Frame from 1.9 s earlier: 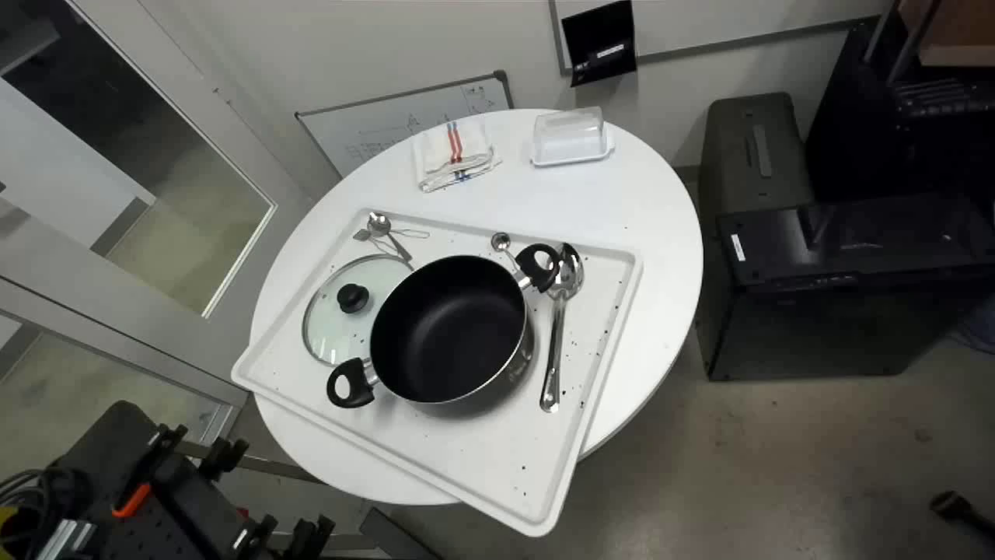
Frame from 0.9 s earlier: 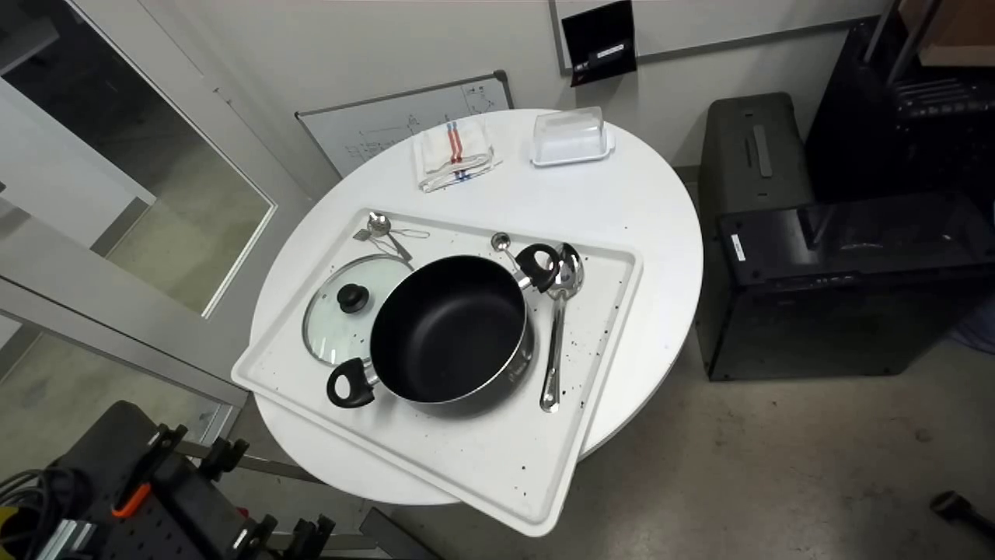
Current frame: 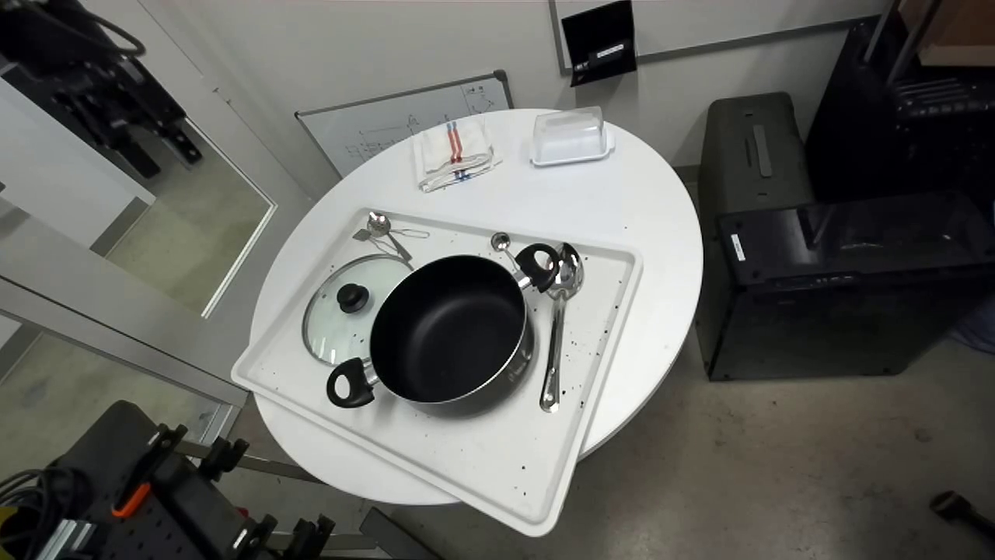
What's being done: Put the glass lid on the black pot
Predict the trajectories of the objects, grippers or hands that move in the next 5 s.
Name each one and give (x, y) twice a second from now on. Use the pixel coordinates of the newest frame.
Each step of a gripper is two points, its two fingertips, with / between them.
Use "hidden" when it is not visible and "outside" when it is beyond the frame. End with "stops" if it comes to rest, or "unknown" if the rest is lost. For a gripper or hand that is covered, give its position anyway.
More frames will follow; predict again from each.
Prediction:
glass lid with black knob: (361, 311) (361, 311) (361, 311) (361, 311) (361, 311) (361, 311) (361, 311) (360, 310) (359, 310) (347, 304) (327, 294)
gripper: (202, 166)/(162, 176) (256, 232)/(210, 239) (295, 263)/(250, 275) (323, 284)/(280, 295) (348, 293)/(307, 303) (361, 291)/(322, 300) (369, 289)/(332, 298) (364, 295)/(343, 301) (364, 294)/(344, 299) (356, 282)/(336, 287) (337, 269)/(316, 275)

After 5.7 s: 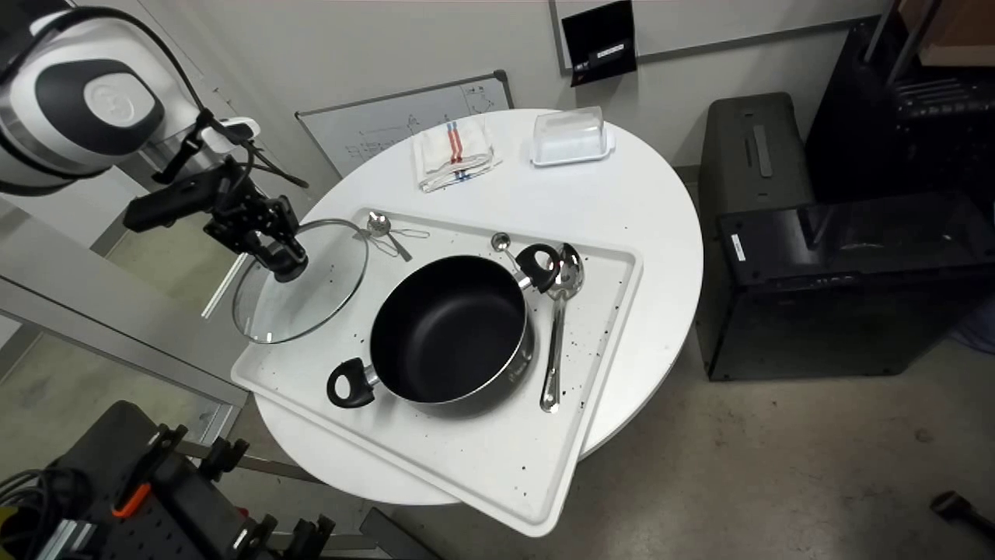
glass lid with black knob: (300, 282) (324, 293) (348, 305) (378, 317) (407, 328) (423, 332) (434, 327) (442, 323) stops
gripper: (304, 260)/(281, 267) (303, 259)/(279, 265) (340, 281)/(315, 282) (382, 296)/(357, 293) (412, 312)/(388, 305) (425, 320)/(402, 310) (439, 316)/(417, 305) (444, 313)/(423, 301) stops

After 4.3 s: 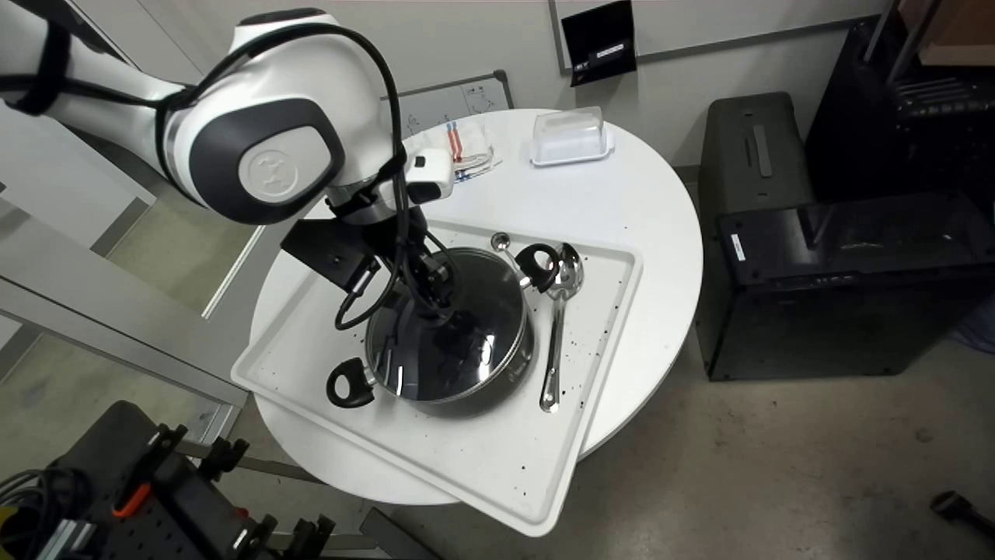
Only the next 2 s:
gripper: (448, 316)/(427, 303) (449, 318)/(428, 305) (444, 321)/(423, 308) (444, 325)/(420, 309) (439, 318)/(400, 294)

